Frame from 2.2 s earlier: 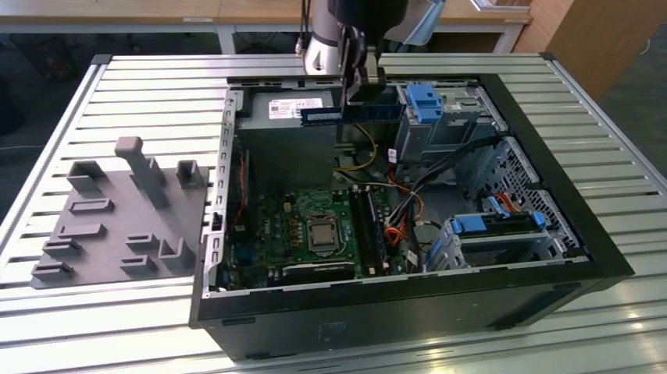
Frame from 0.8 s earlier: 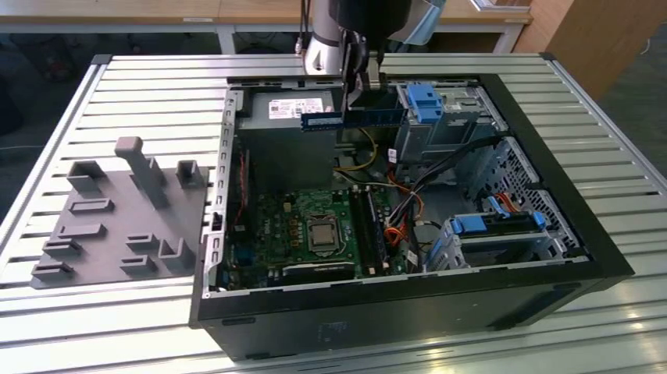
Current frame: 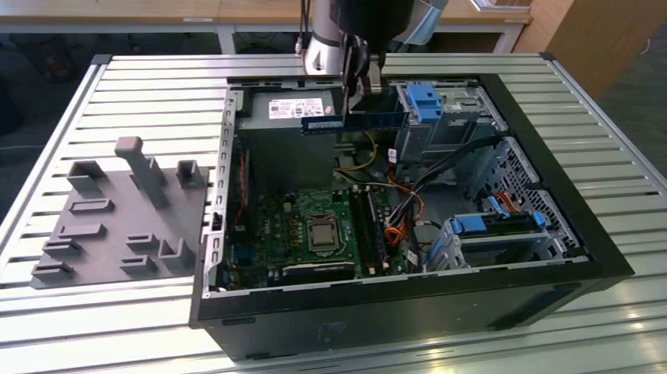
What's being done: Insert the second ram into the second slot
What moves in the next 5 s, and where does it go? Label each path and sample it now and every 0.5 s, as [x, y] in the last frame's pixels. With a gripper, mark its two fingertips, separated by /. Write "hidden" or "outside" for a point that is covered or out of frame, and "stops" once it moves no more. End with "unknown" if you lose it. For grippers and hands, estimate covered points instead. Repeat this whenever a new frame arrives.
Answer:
blue RAM stick: [354, 123] [355, 125] [355, 127] [355, 129] [356, 131] [356, 134] [356, 136] stops
gripper: [352, 121]/[353, 124] [353, 123]/[353, 126] [353, 125]/[354, 127] [354, 127]/[354, 129] [354, 130]/[355, 132] [355, 132]/[355, 134] [355, 135]/[356, 137] stops

